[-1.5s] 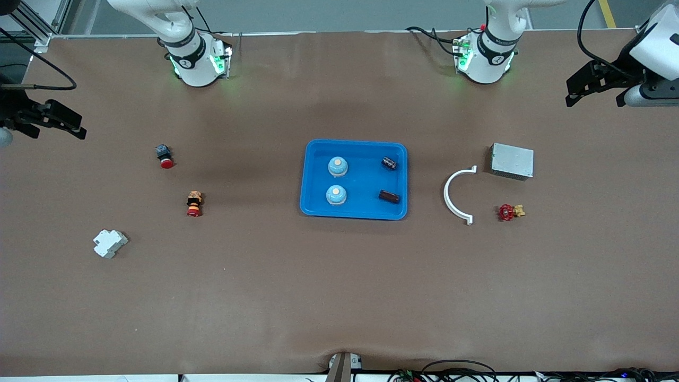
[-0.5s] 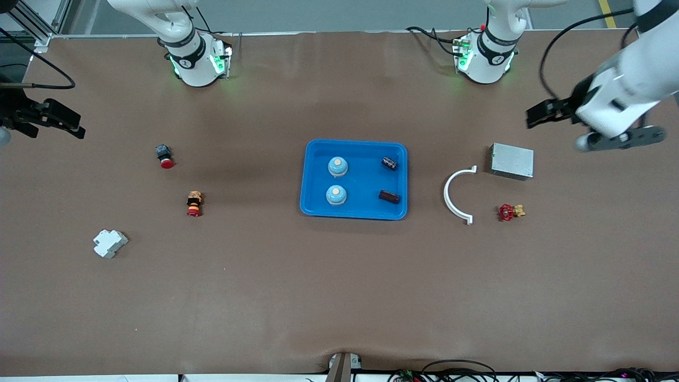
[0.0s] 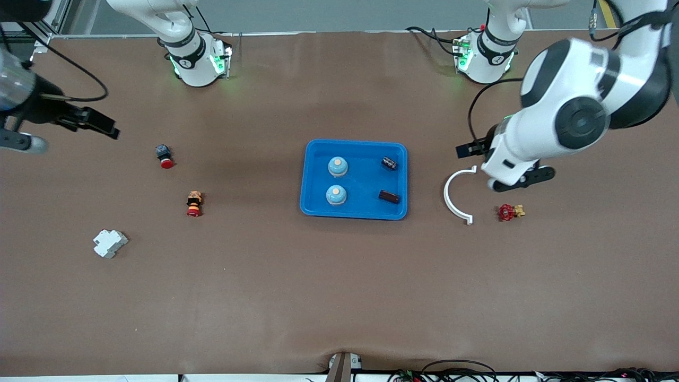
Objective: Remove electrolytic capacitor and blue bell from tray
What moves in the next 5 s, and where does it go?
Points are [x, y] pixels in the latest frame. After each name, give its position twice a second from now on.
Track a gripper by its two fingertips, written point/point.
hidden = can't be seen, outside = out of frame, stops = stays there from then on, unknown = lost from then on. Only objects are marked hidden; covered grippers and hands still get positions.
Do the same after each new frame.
light blue bell: [337, 167] [337, 167] [337, 167] [337, 167] [337, 167] [337, 167] [337, 167] [337, 167] [337, 167] [337, 166] [322, 163]
black electrolytic capacitor: [389, 163] [389, 163] [389, 163] [389, 163] [389, 163] [389, 163] [389, 163] [389, 163] [414, 179] [464, 191] [492, 202]
robot's left gripper: [465, 151]/[500, 142] [437, 161]/[466, 148] [411, 164]/[431, 148] [388, 169]/[404, 153] [385, 167]/[400, 152] [382, 169]/[394, 156] [384, 168]/[393, 156] [386, 168]/[392, 161] [412, 180]/[418, 172] [463, 190]/[470, 182] [488, 201]/[495, 194]
robot's right gripper: [79, 129]/[116, 135] [161, 120]/[193, 133] [246, 100]/[271, 118] [286, 111]/[306, 129] [303, 128]/[322, 146] [315, 143]/[333, 162] [322, 154]/[339, 172] [327, 159]/[343, 177] [333, 159]/[344, 172] [334, 159]/[345, 171] [316, 154]/[329, 167]

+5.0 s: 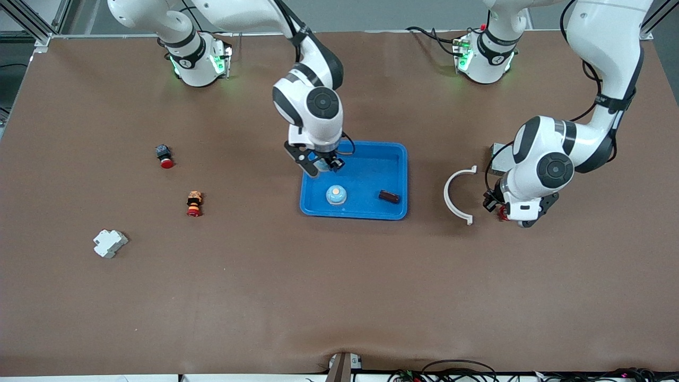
light blue bell: [326, 162] [270, 176] [214, 190] [163, 203] [156, 211] [154, 216] stops
black electrolytic capacitor: [492, 202] [488, 200] [484, 199] [481, 198] hidden [481, 194] [481, 194] [481, 194] [481, 194] hidden hidden
dark brown electrolytic capacitor: [389, 196] [389, 196] [389, 196] [389, 196] [389, 196] [389, 196] [389, 196] [389, 196] [390, 197] [411, 203] [432, 209]
robot's left gripper: [488, 201]/[495, 194] [482, 199]/[488, 192] [477, 196]/[485, 189] [473, 204]/[492, 185] [447, 206]/[468, 187] [404, 203]/[420, 180] [387, 202]/[398, 178] [384, 204]/[393, 183] [385, 203]/[391, 188] [390, 207]/[393, 199] [431, 210]/[436, 202]
robot's right gripper: [318, 154]/[331, 167] [252, 169]/[270, 180] [189, 186]/[209, 194] [155, 199]/[173, 204] [149, 209]/[167, 212] [145, 213]/[162, 216] [145, 215]/[164, 218] [141, 213]/[166, 217] [124, 210]/[152, 211] [145, 199]/[171, 207] [207, 176]/[230, 193]

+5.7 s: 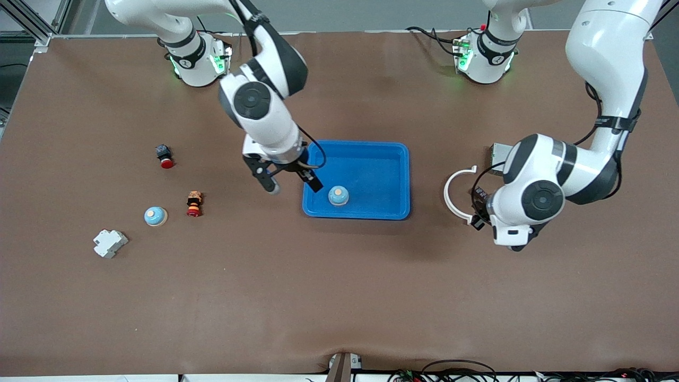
light blue bell: [338, 196] [338, 196] [338, 196] [338, 196] [338, 196] [338, 196] [338, 196] [334, 196] [304, 201] [233, 216] [178, 233]
dark brown electrolytic capacitor: [481, 216] [504, 216] [514, 216] [519, 215] [524, 217] [535, 219] [547, 220] [551, 219] [546, 216] [538, 217] [535, 218]
robot's left gripper: [478, 214]/[485, 207] [506, 214]/[514, 208] [518, 213]/[526, 207] [521, 215]/[529, 211] [525, 217]/[533, 212] [528, 218]/[535, 212] [544, 221]/[551, 216] [549, 220]/[557, 217] [541, 218]/[550, 217] [533, 219]/[545, 218] [532, 227]/[561, 225]
robot's right gripper: [298, 165]/[316, 187] [319, 182]/[336, 203] [322, 181]/[338, 202] [325, 183]/[341, 204] [328, 184]/[344, 204] [328, 184]/[343, 205] [330, 189]/[340, 203] [332, 188]/[342, 202] [295, 195]/[309, 209] [218, 217]/[235, 229] [164, 234]/[181, 242]

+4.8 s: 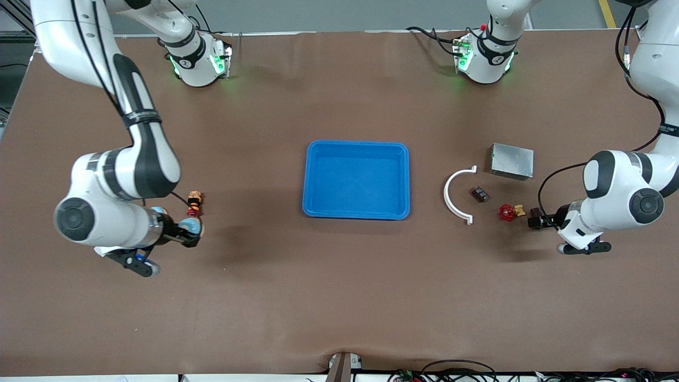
light blue bell: [190, 228] [156, 242] [150, 249] [146, 253] [144, 255] stops
robot's left gripper: [531, 224]/[556, 222] [541, 228]/[574, 227] [558, 221]/[597, 221] [564, 215]/[605, 215] [561, 183]/[606, 184] [579, 144]/[626, 147] [574, 115]/[620, 115] [562, 113]/[607, 110] [566, 107]/[612, 104] [572, 100]/[618, 96] [583, 100]/[630, 98]
robot's right gripper: [179, 228]/[197, 237] [144, 244]/[162, 250] [137, 252]/[154, 256] [132, 255]/[150, 259] [132, 257]/[149, 261] [131, 258]/[149, 262] [125, 257]/[150, 263] [125, 257]/[151, 263] [118, 252]/[147, 256] [95, 230]/[127, 233] [75, 198]/[111, 201]

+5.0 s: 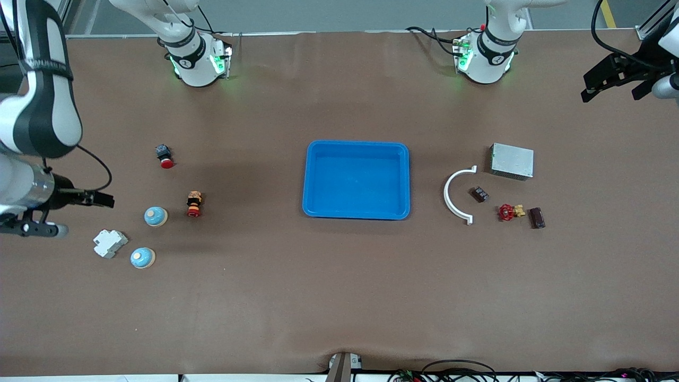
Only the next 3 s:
robot's right gripper: [76, 200]/[111, 203] [69, 160]/[108, 161] [46, 133]/[88, 134] [20, 119]/[65, 121] [25, 124]/[69, 126] [27, 125]/[71, 126] [35, 127]/[80, 127]

